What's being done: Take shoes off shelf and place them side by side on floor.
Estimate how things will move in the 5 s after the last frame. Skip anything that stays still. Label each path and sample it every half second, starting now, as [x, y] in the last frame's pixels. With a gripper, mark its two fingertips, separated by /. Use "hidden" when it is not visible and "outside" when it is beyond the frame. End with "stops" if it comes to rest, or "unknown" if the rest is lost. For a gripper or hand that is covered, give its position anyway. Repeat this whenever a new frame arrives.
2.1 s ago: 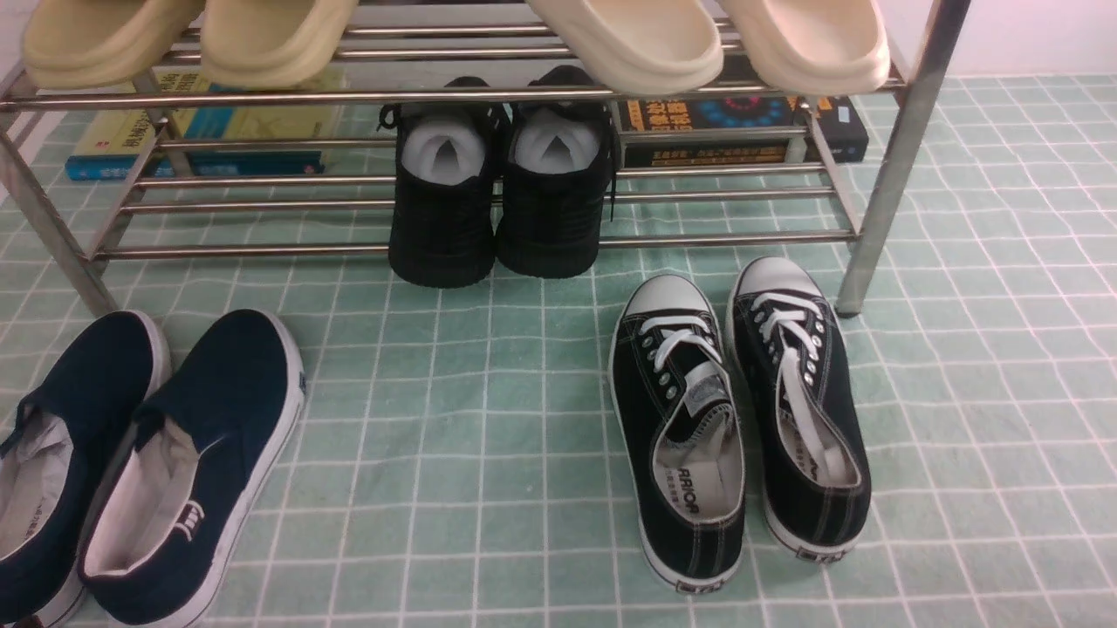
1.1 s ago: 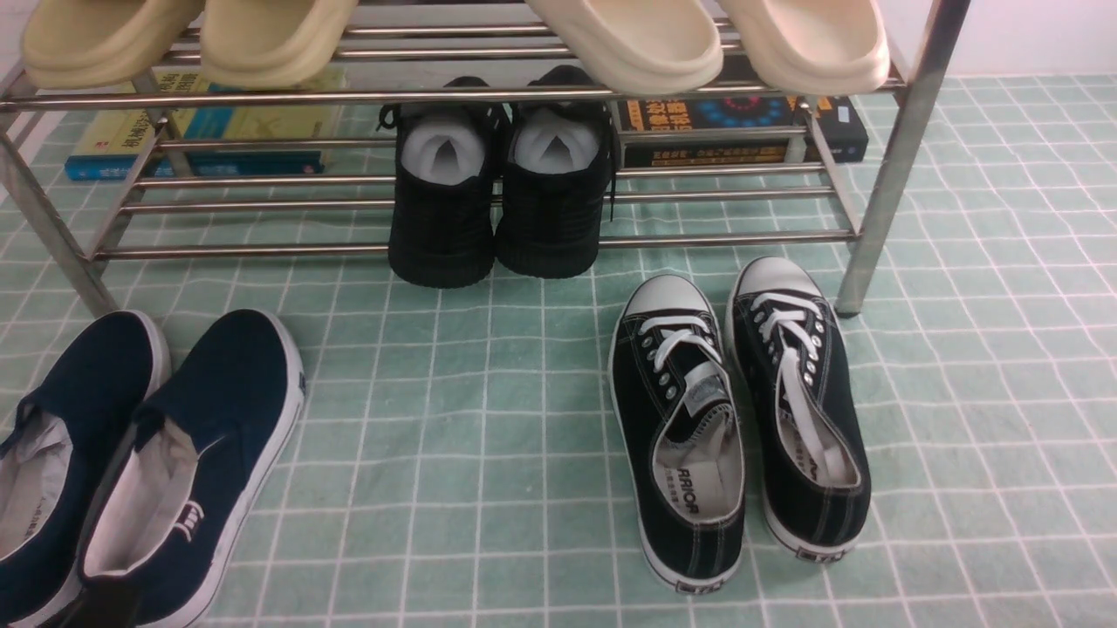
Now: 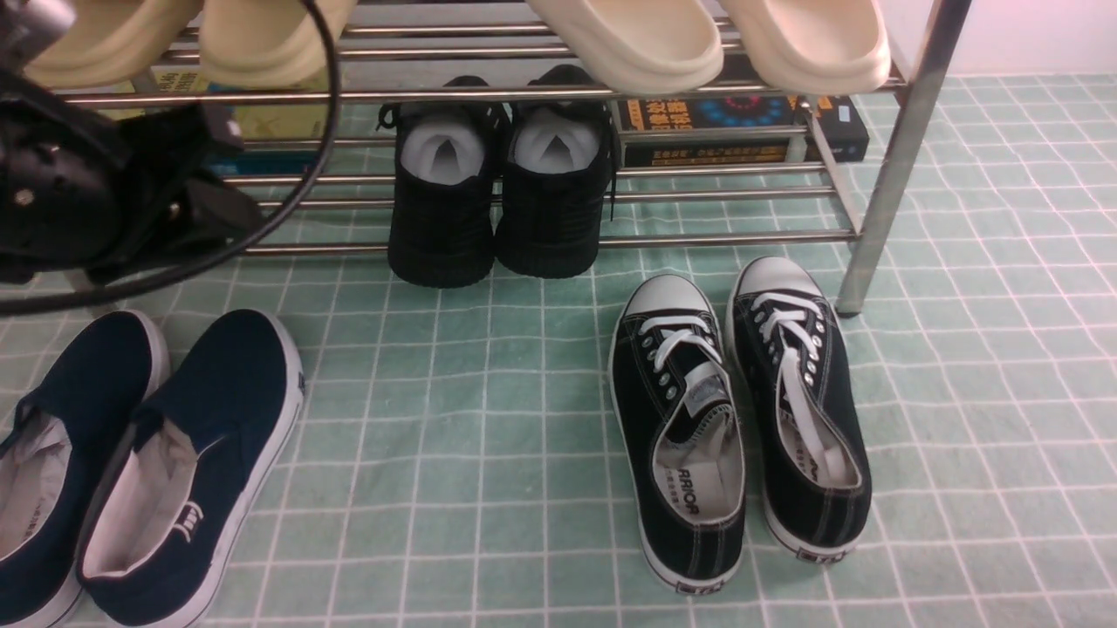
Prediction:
black knit sneaker: [447, 181] [446, 182] [446, 183] [445, 183] [410, 265] [375, 346] [349, 422] [360, 476] stops
robot's left gripper: [229, 236]/[264, 215] [344, 184]/[395, 148] [360, 181]/[403, 145] [375, 201]/[408, 170] [392, 203]/[393, 202] [292, 256]/[294, 255] [300, 385]/[303, 383] [301, 443]/[324, 432] [186, 427]/[205, 422] [91, 490]/[91, 490] [91, 493]/[91, 493]

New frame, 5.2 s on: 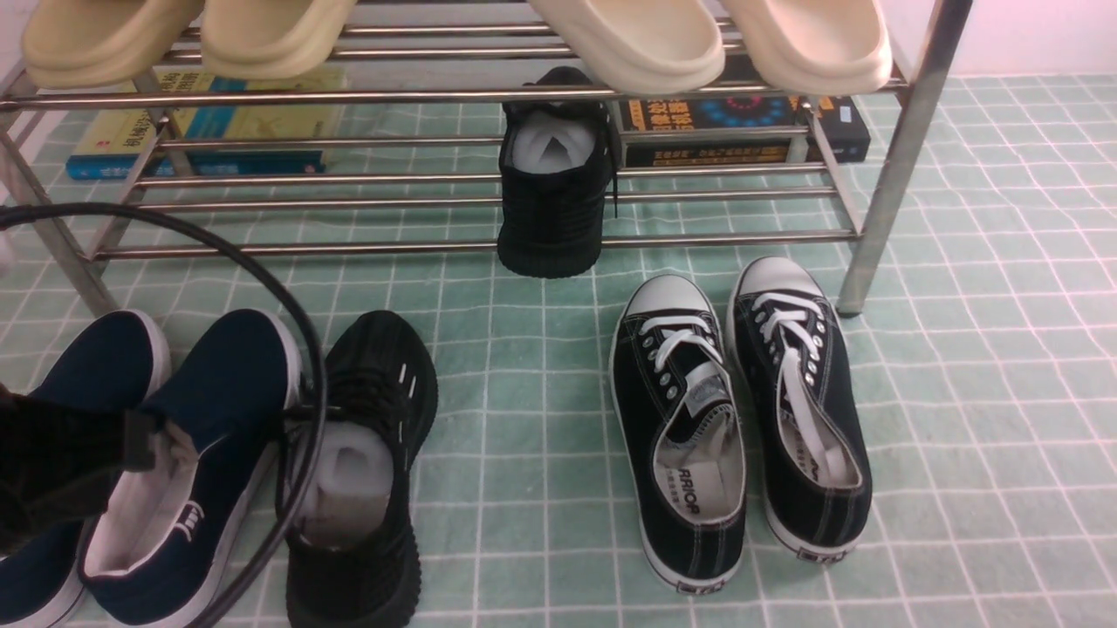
black knit sneaker: [555, 174] [555, 174] [555, 174] [555, 174] [555, 174] [580, 198] [558, 285] [521, 380] [530, 388] [533, 402] [533, 418]
robot's left gripper: [93, 495]/[94, 494] [92, 495]/[96, 494] [90, 495]/[98, 493] [85, 495]/[97, 492] [66, 497]/[83, 493] [52, 495]/[74, 491] [34, 494]/[62, 488] [32, 495]/[64, 489] [29, 500]/[63, 494] [22, 502]/[59, 495] [13, 505]/[53, 498]
robot's right gripper: outside [1035, 507]/[1037, 508] [669, 363]/[680, 362] [544, 157]/[622, 184] [550, 164]/[607, 194] [594, 185]/[596, 186] [648, 216]/[651, 217] [540, 302]/[545, 303] [557, 334]/[561, 336] [527, 434]/[535, 436] [525, 474]/[593, 471]

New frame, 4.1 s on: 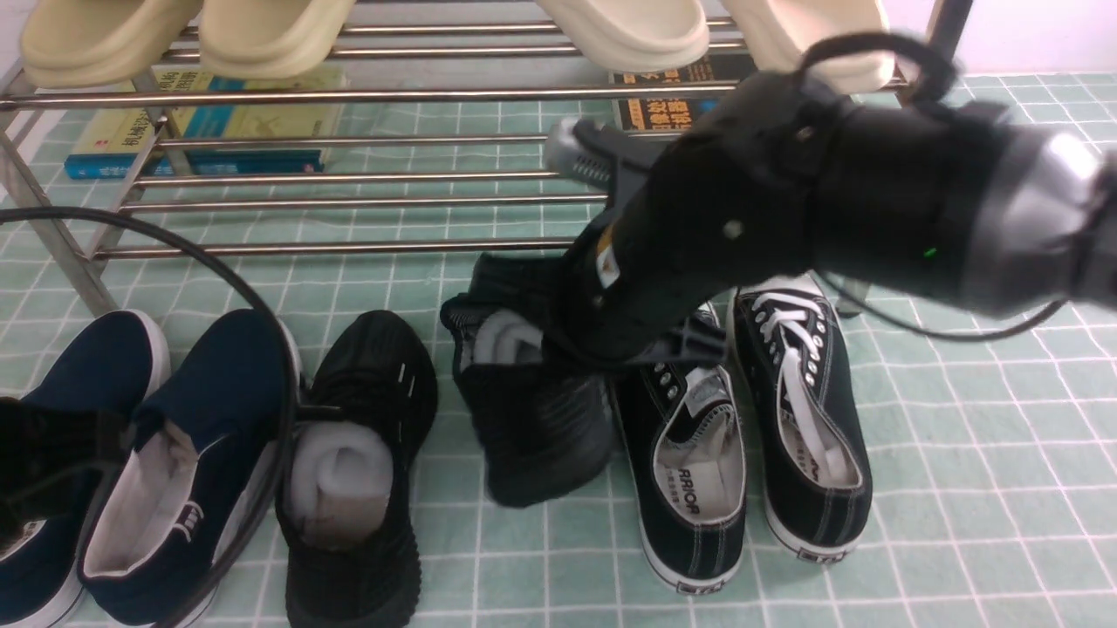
black knit sneaker: [532, 389] [533, 405] [534, 421] [534, 434] stops
robot's left gripper: [29, 501]/[62, 495] [19, 501]/[57, 495] [12, 506]/[53, 499] [7, 515]/[49, 508] [2, 516]/[43, 509] outside outside outside outside outside outside
robot's right gripper: [546, 360]/[550, 361] [548, 454]/[560, 456] [531, 437]/[602, 426] [805, 193]/[805, 193] [1031, 460]/[1031, 460] [977, 476]/[977, 475] [984, 480]/[985, 477] outside outside stops

